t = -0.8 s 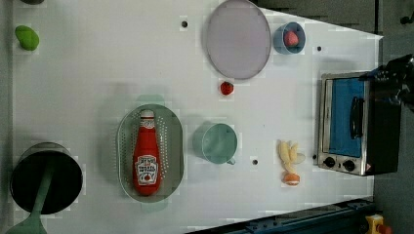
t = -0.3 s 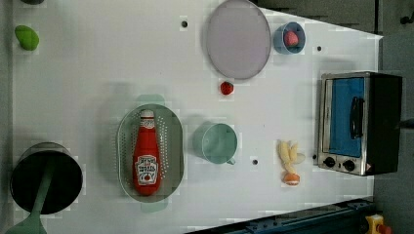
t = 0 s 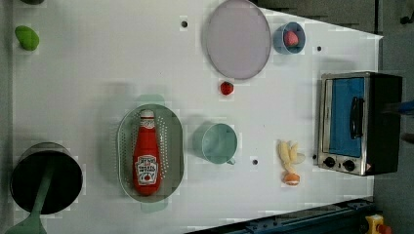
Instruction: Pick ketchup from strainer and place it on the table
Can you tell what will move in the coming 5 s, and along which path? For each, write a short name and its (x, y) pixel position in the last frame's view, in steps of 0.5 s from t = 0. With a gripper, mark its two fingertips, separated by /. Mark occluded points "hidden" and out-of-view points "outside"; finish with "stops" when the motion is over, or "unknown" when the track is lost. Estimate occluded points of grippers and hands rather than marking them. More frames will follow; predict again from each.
red ketchup bottle: (147, 156) (147, 156) (147, 156) (147, 156) (147, 156) (149, 155) (150, 157) (156, 171) (185, 154) (246, 119) (302, 98)
black robot gripper: (382, 109)/(396, 107) (272, 134)/(288, 134) (190, 155)/(207, 157) (164, 160)/(181, 161) (147, 159)/(167, 158) (139, 159)/(161, 159) (138, 161)/(159, 161) (142, 173)/(162, 174) (171, 156)/(191, 154) (233, 117)/(255, 120) (291, 96)/(314, 101)

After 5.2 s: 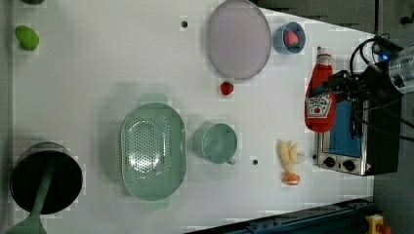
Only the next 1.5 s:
red ketchup bottle: (320, 94) (306, 102) (285, 111) (270, 118)
black robot gripper: (310, 92)/(332, 98) (296, 101)/(316, 105) (282, 109)/(301, 116) (272, 116)/(290, 123)

